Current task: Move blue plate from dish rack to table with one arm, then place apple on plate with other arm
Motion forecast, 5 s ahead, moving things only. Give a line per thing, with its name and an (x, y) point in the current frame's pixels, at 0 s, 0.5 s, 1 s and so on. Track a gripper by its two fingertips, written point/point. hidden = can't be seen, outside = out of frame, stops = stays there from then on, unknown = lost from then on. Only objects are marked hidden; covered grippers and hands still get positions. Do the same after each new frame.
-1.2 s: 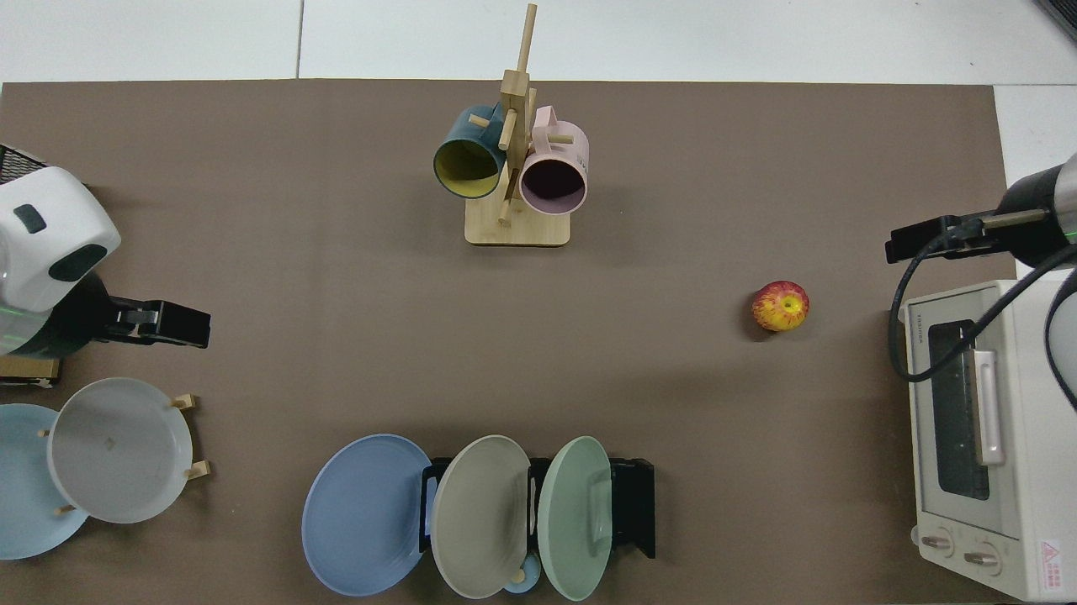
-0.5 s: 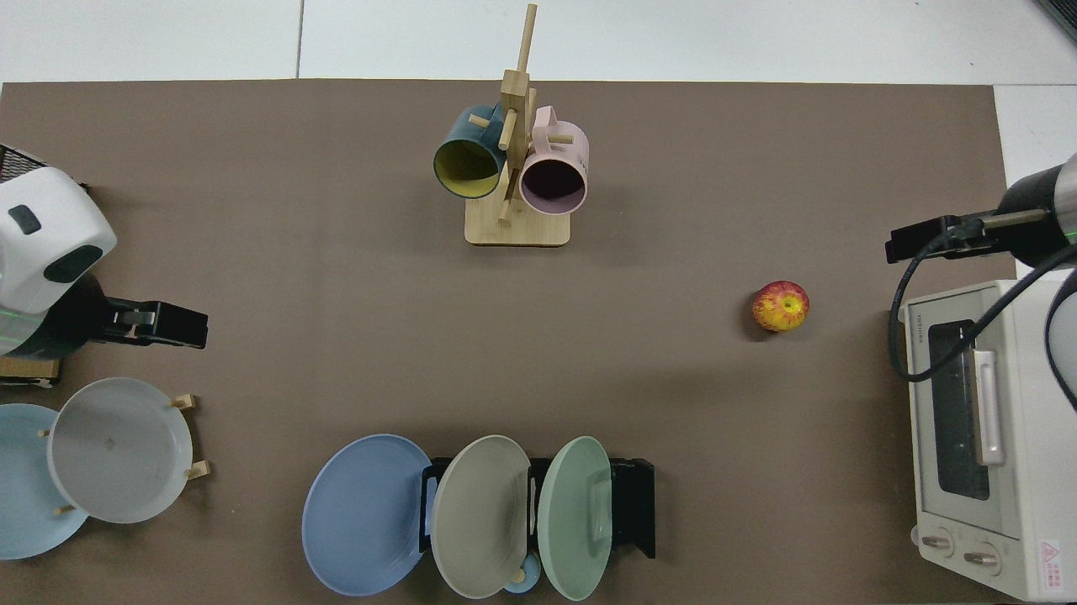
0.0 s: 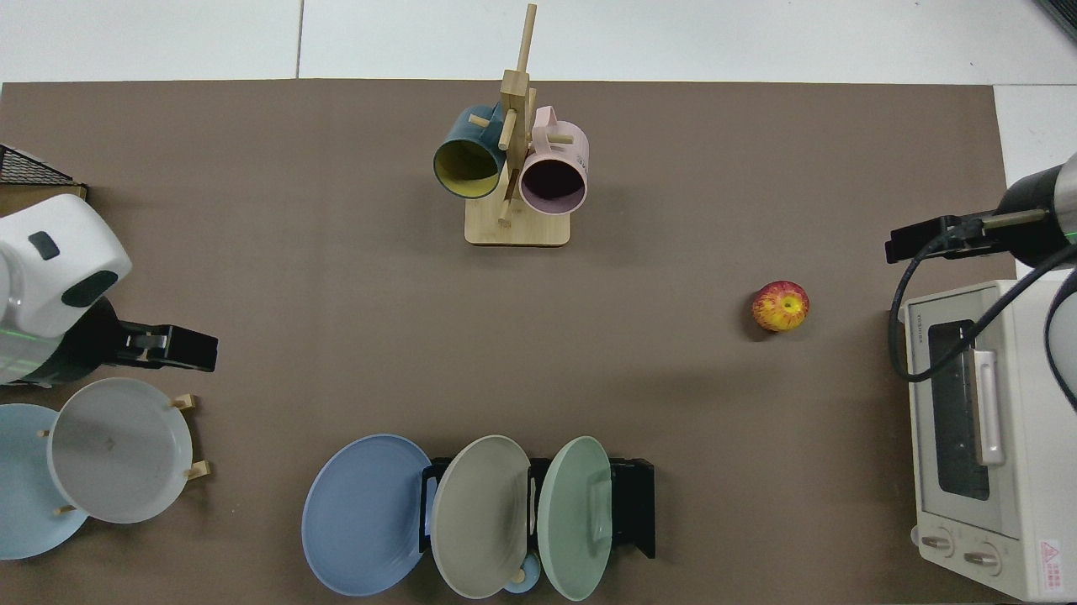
blue plate: (369, 514) (369, 514) (369, 514) (361, 507) (345, 486) (366, 401) (454, 344) (520, 337) (546, 341) stops
red-yellow apple: (779, 306) (779, 306) (779, 306) (779, 306) (779, 306) (779, 306) (779, 306) (789, 293) (801, 277) (758, 285) (652, 320)
robot's left gripper: (208, 362)/(118, 358) (301, 439)/(223, 429) (352, 496)/(284, 489) (336, 502)/(320, 499) (300, 474)/(291, 472) (303, 384)/(294, 384) (409, 341)/(401, 343) (480, 335)/(473, 337) (502, 340)/(486, 342) (479, 325)/(442, 329) (333, 341)/(280, 335)
robot's right gripper: (977, 247)/(893, 254) (977, 247)/(893, 254) (978, 250)/(893, 256) (888, 237)/(814, 244) (817, 262)/(754, 267) (808, 302)/(751, 305) (795, 304)/(749, 306) (801, 291)/(755, 293) (828, 260)/(775, 264) (788, 270)/(734, 274) (671, 315)/(617, 315)

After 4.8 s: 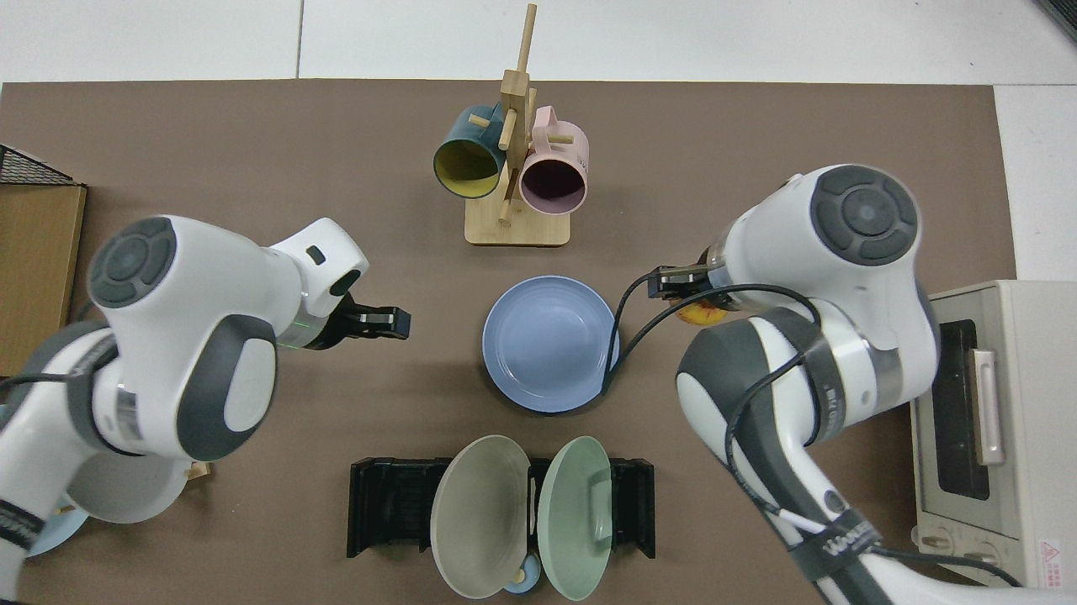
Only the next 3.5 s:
red-yellow apple: (705, 301) (591, 342) (562, 350) (558, 351) stops
robot's left gripper: (404, 331)/(360, 331) (291, 335)/(229, 326) (250, 317)/(157, 305) (232, 314)/(138, 305) (231, 313)/(137, 304) (228, 312)/(134, 304) (209, 309)/(114, 304) unknown
robot's right gripper: (724, 292)/(669, 292) (616, 335)/(565, 333) (591, 343)/(544, 341) (583, 348)/(524, 346) (625, 299)/(558, 298) (788, 241)/(717, 250) (922, 243)/(846, 253) unknown

